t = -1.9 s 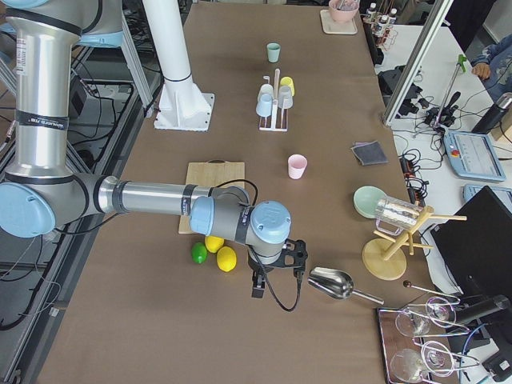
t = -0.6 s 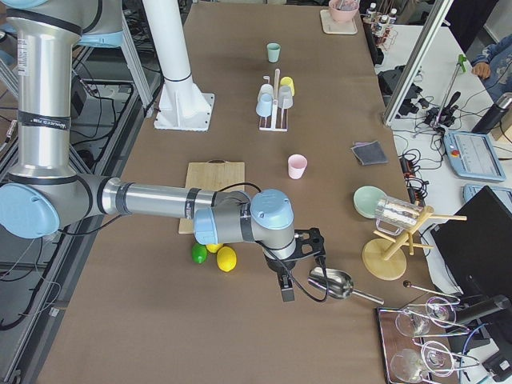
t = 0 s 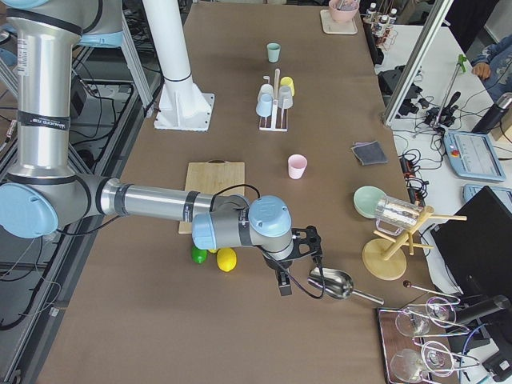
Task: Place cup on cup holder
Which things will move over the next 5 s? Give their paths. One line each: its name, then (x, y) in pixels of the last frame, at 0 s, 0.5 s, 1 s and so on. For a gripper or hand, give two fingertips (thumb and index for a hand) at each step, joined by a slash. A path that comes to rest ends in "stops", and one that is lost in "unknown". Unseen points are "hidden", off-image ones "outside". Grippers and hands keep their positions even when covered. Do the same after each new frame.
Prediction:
person's hand: (488, 75)/(482, 79) (488, 75)/(482, 79) (494, 74)/(489, 78) (500, 73)/(495, 78) outside outside outside outside outside outside outside
robot's left gripper: outside outside outside outside outside outside outside (300, 9)/(298, 17) (299, 18)/(298, 26) (291, 31)/(291, 40) (291, 38)/(291, 46)
robot's right gripper: (281, 258)/(287, 288) (281, 259)/(286, 288) (278, 264)/(284, 293) (284, 261)/(290, 290) (283, 249)/(291, 276) (282, 226)/(291, 250) (283, 200)/(296, 220) (288, 177)/(304, 190) (291, 166)/(307, 179) (293, 160)/(309, 173) (301, 148)/(316, 161)

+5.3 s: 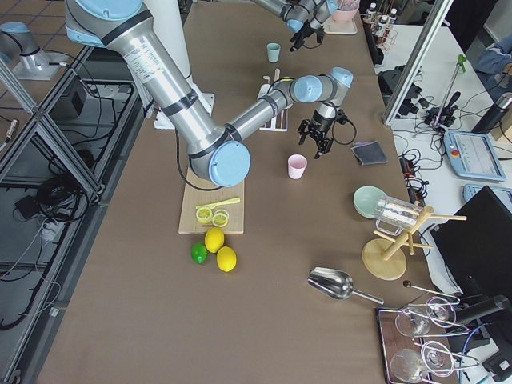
robot's left gripper: (290, 41)/(289, 50) (287, 46)/(286, 54) (284, 48)/(283, 57) (281, 50)/(281, 58) (280, 50)/(280, 58) (279, 50)/(279, 59) (277, 51)/(278, 60) (275, 51)/(275, 60) stops
robot's right gripper: (301, 145)/(315, 158) (302, 145)/(316, 157) (301, 146)/(316, 157) (295, 150)/(312, 160) (290, 155)/(308, 163) (287, 159)/(306, 165) (285, 162)/(304, 167) (286, 165)/(306, 170) (287, 168)/(306, 172) stops

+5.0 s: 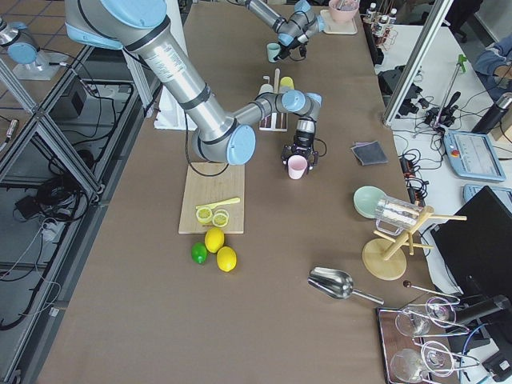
pink cup: (297, 167) (297, 168) (297, 169) (297, 170) (297, 170) (297, 171) (297, 171) (298, 170) (303, 170) (307, 169) (310, 168)
mint green cup: (274, 53) (273, 49) (272, 44) (277, 43) (290, 45) (302, 47) (304, 50) (303, 54) (298, 52) (290, 52) (278, 57)
person's hand: (502, 74)/(495, 76) (503, 73)/(497, 74) (504, 71)/(498, 72) (505, 68)/(500, 68) (506, 62)/(501, 63) (507, 56)/(501, 58) outside outside outside outside outside
robot's left gripper: (272, 50)/(273, 59) (270, 52)/(271, 58) (269, 46)/(269, 52) (274, 38)/(272, 43) (289, 28)/(283, 33) (305, 42)/(298, 48) (313, 57)/(304, 63) (312, 57)/(301, 61) (306, 53)/(294, 55) (295, 52)/(284, 55) (277, 53)/(266, 56)
robot's right gripper: (286, 171)/(305, 175) (286, 172)/(305, 176) (286, 173)/(306, 178) (286, 175)/(306, 179) (287, 175)/(307, 180) (287, 176)/(307, 181) (287, 179)/(306, 183) (288, 179)/(303, 182) (292, 178)/(307, 181) (301, 176)/(316, 179) (302, 172)/(318, 177)

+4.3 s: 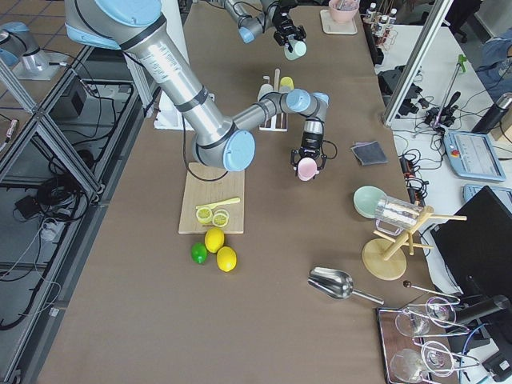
pink cup: (306, 169) (309, 168) (311, 168) (310, 169) (310, 167) (315, 160) (316, 150) (316, 140) (311, 127) (301, 110) (293, 98)
mint green cup: (295, 50) (283, 55) (271, 59) (265, 63) (265, 66) (266, 69) (267, 70) stops
robot's left gripper: (304, 49)/(292, 52) (281, 54)/(270, 57) (275, 56)/(264, 59) (274, 61)/(263, 65) (274, 63)/(264, 67) (274, 66)/(264, 69) (275, 66)/(265, 70) (276, 68)/(266, 71) stops
robot's right gripper: (297, 177)/(312, 180) (302, 174)/(318, 178) (304, 168)/(320, 174) (304, 169)/(319, 176) (302, 163)/(318, 167) (306, 153)/(323, 156) (310, 148)/(328, 149) (311, 136)/(328, 138) (302, 112)/(318, 115) (291, 84)/(305, 90) (290, 75)/(305, 81)

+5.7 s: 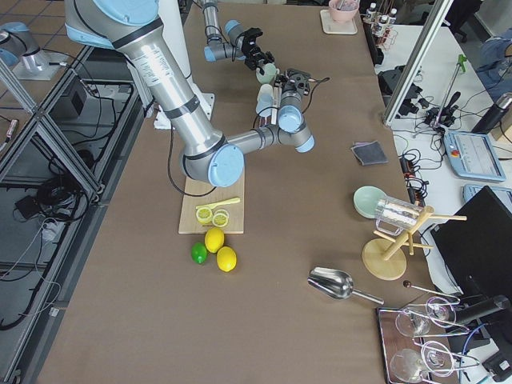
robot's left gripper: (275, 70)/(264, 74) (275, 68)/(261, 74) (279, 65)/(266, 71) (291, 56)/(278, 64) (303, 52)/(292, 61) (313, 47)/(306, 57) (313, 32)/(309, 43) (300, 22)/(298, 33) (296, 6)/(295, 15) (293, 2)/(292, 11) outside/(289, 4)
robot's right gripper: (286, 73)/(300, 77) (288, 74)/(302, 78) (282, 78)/(295, 82) (282, 80)/(296, 83) (283, 81)/(297, 84) (283, 81)/(296, 85) (283, 82)/(296, 85) (282, 82)/(298, 87) (281, 83)/(299, 87) (282, 83)/(301, 88) (295, 86)/(314, 92)

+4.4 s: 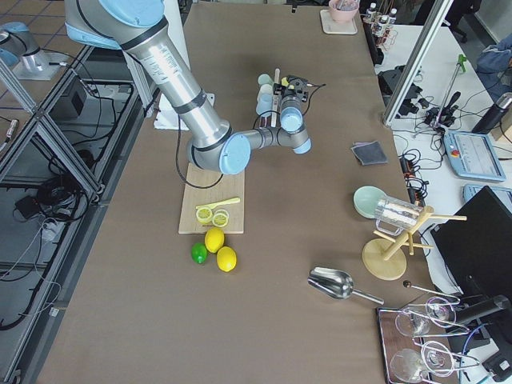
person's hand: outside outside (509, 63)/(504, 65) (505, 70)/(500, 72) (497, 84)/(492, 88) (496, 87)/(490, 91) stops
robot's left gripper: (293, 2)/(292, 11) outside/(289, 5) outside outside stops
robot's right gripper: (282, 83)/(300, 88) (293, 85)/(312, 91) (312, 96)/(329, 105) (333, 109)/(347, 124) (350, 131)/(361, 146) (348, 148)/(355, 164) (336, 154)/(338, 172) (319, 176)/(316, 197) (309, 215)/(303, 239) (293, 243)/(289, 271) (277, 259)/(276, 289)

